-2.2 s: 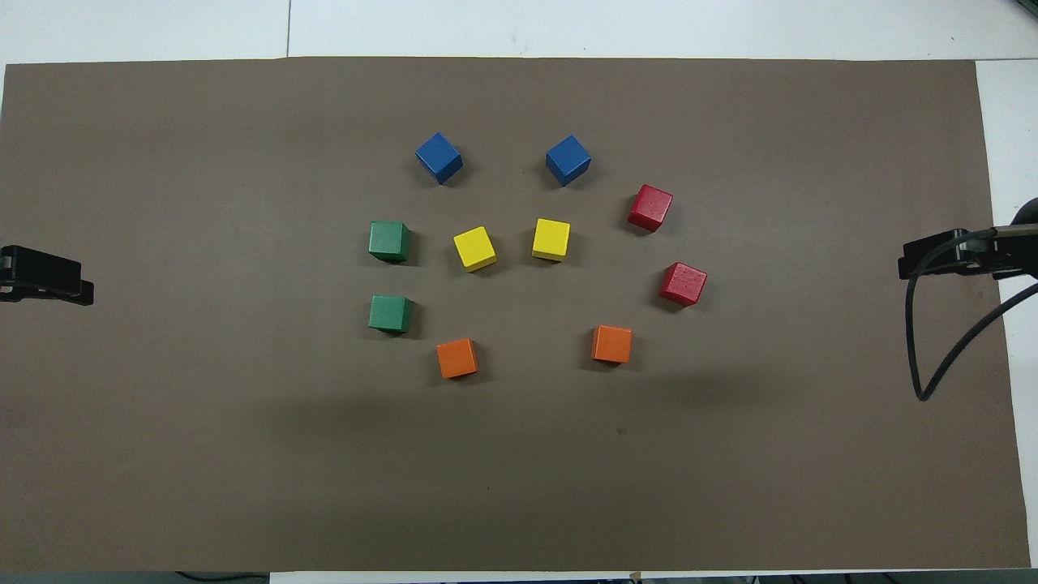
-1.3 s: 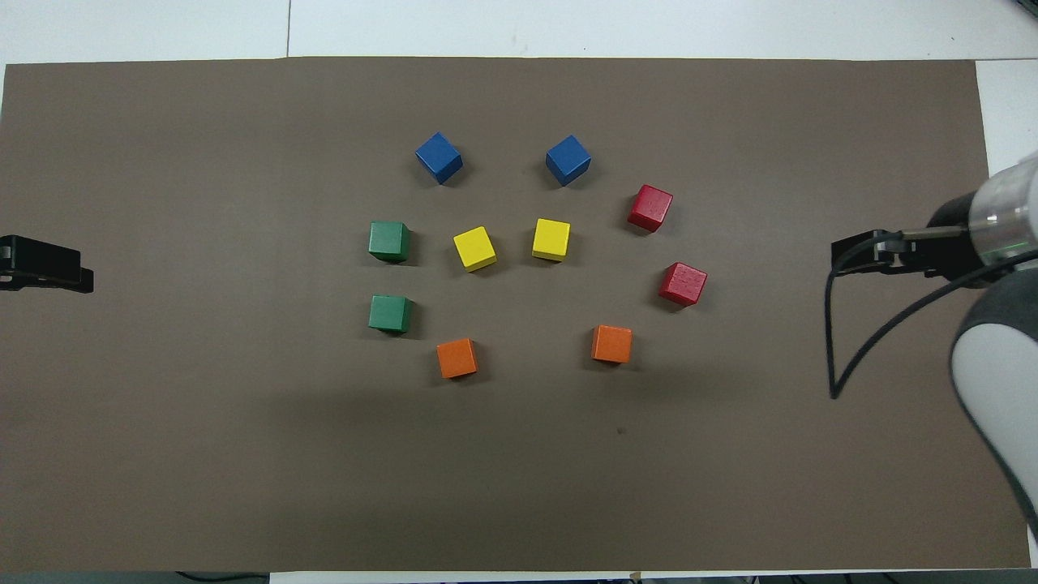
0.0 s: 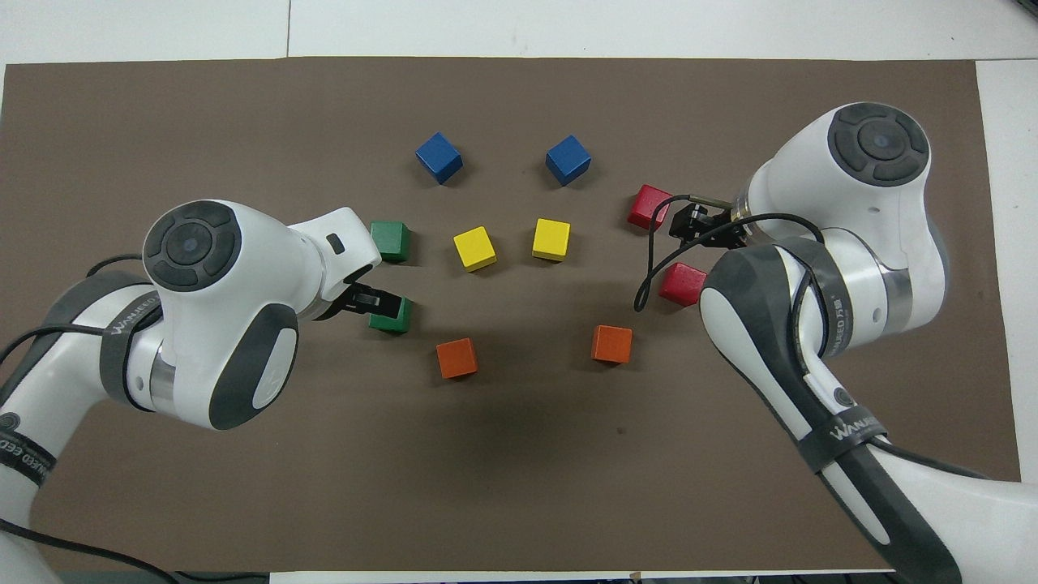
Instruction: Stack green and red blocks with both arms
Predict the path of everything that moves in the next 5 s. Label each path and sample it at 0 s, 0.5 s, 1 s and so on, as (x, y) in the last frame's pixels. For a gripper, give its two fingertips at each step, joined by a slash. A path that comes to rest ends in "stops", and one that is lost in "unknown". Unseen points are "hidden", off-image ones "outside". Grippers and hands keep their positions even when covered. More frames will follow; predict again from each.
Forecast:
green block: (389, 313) (389, 313) (389, 313) (389, 313) (381, 310) (320, 298) (186, 306) (140, 326) (153, 332) stops
red block: (683, 284) (683, 284) (683, 284) (683, 284) (683, 285) (683, 287) (717, 276) (791, 261) (815, 266) stops
robot's left gripper: (382, 302)/(319, 289) (400, 311)/(342, 296) (408, 311)/(352, 298) (416, 318)/(362, 305) (405, 316)/(374, 309) (335, 292)/(299, 289) (175, 312)/(135, 310) (143, 331)/(107, 329) (168, 333)/(134, 331) stops
robot's right gripper: (752, 260)/(688, 240) (736, 274)/(677, 251) (729, 279)/(672, 256) (723, 288)/(669, 266) (718, 291)/(664, 269) (713, 296)/(664, 277) (750, 277)/(715, 272) (851, 260)/(816, 263) (835, 267)/(802, 271) (829, 269)/(796, 272) (858, 269)/(806, 273)

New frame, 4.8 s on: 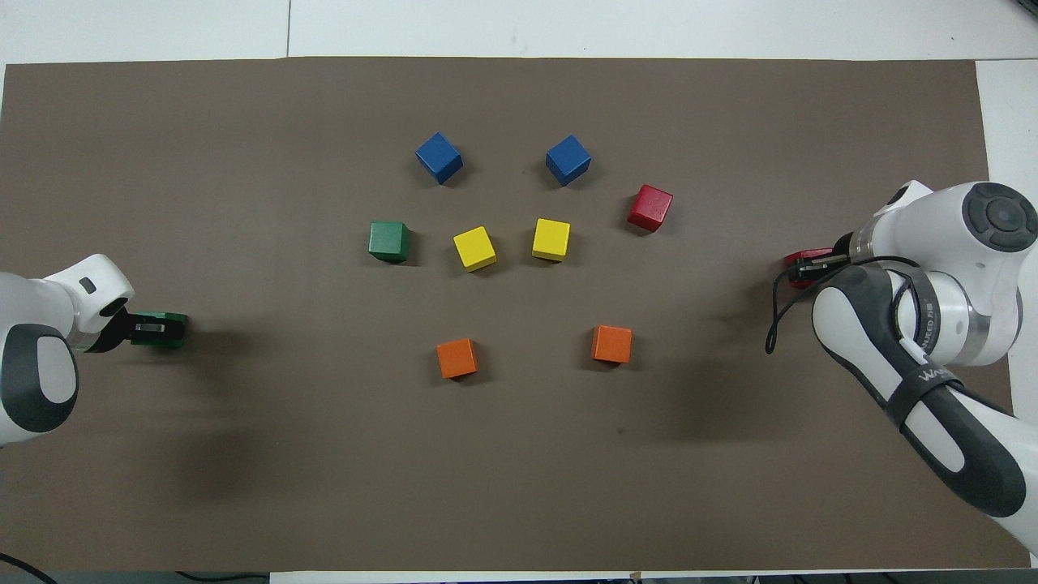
green block: (388, 240) (388, 240) (388, 240) (388, 240) (388, 240) (388, 240) (388, 240) (388, 240) (383, 240) (319, 233) (151, 267)
robot's left gripper: (174, 329)/(141, 328) (169, 320)/(111, 316) (171, 249)/(102, 239) (312, 229)/(249, 217) (382, 227)/(325, 217) (399, 227)/(343, 217) (411, 233)/(356, 223) (418, 243)/(364, 234) (401, 247)/(370, 241) (322, 232)/(285, 230) (152, 271)/(111, 266)
robot's right gripper: (831, 269)/(797, 273) (911, 231)/(843, 237) (794, 194)/(724, 204) (727, 165)/(669, 199) (688, 152)/(644, 197) (675, 172)/(640, 222) (680, 175)/(648, 219) (662, 175)/(632, 218) (655, 175)/(629, 219) (656, 180)/(630, 224) (678, 180)/(659, 207)

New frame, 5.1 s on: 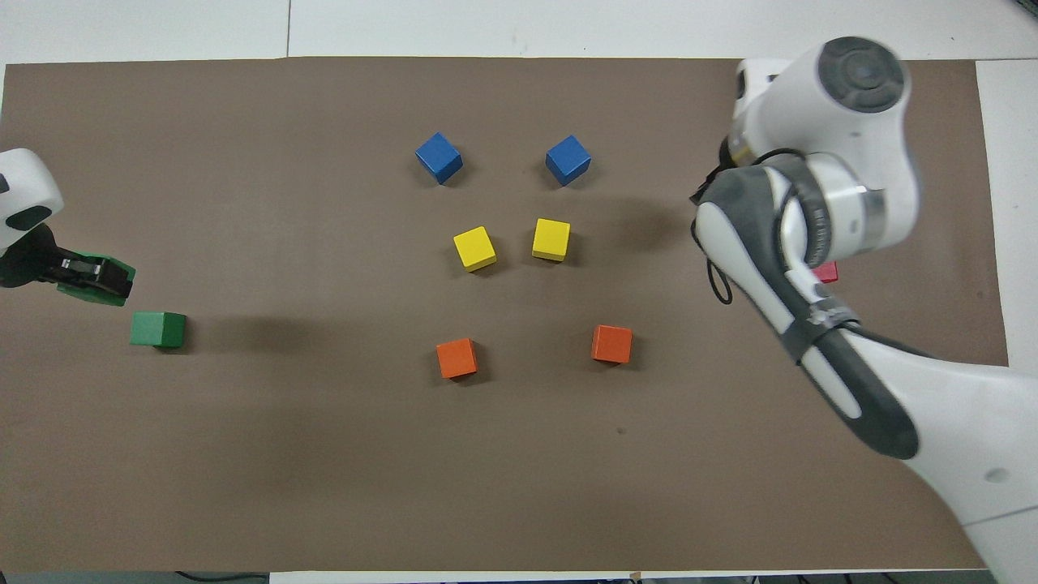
green block: (96, 281) (107, 315) (125, 328) (132, 329) stops
red block: hidden (874, 234) (828, 240) (824, 255) stops
robot's left gripper: (120, 288)/(80, 282) (126, 328)/(89, 322) (144, 333)/(108, 329) (154, 336)/(119, 333) (157, 335)/(122, 332) (157, 332)/(122, 330) (159, 331)/(119, 327) (162, 328)/(101, 320) (116, 293)/(48, 282) (91, 277)/(11, 273) (74, 289)/outside
robot's right gripper: (728, 169)/(703, 194) (898, 219)/(862, 219) (841, 229)/(804, 226) (845, 241)/(809, 242) (853, 248)/(816, 248) (861, 250)/(825, 251) (850, 249)/(815, 254) (846, 248)/(811, 253) stops

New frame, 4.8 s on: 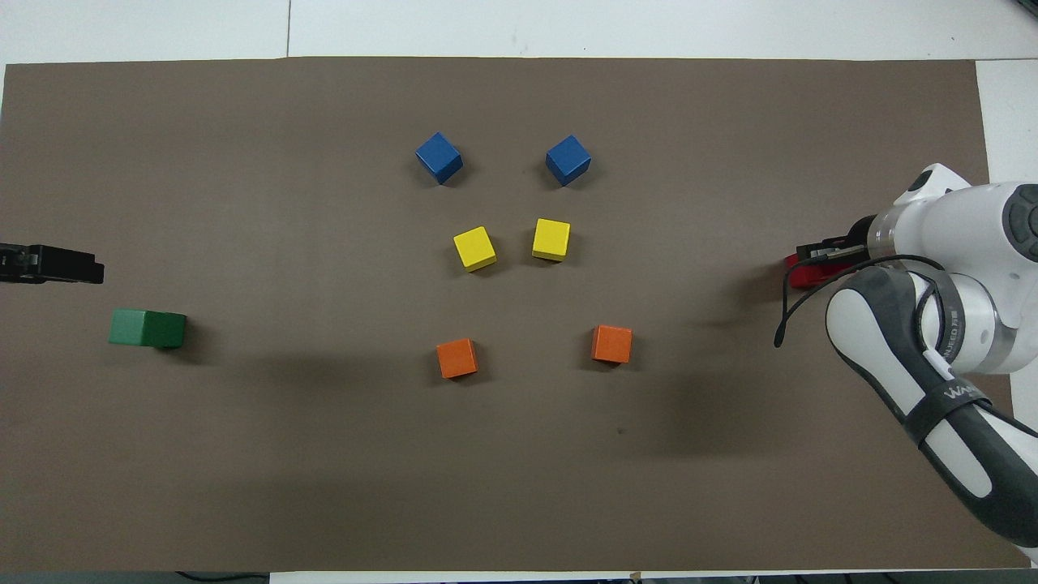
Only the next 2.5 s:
robot's left gripper: (89, 273)/(3, 277) (58, 305)/outside (53, 311)/outside (48, 294)/outside (61, 281)/outside (66, 276)/outside
robot's right gripper: (838, 246)/(804, 252) (854, 244)/(795, 253) (856, 242)/(797, 251) (909, 236)/(839, 240) (987, 259)/(902, 261) (984, 261)/(899, 261)

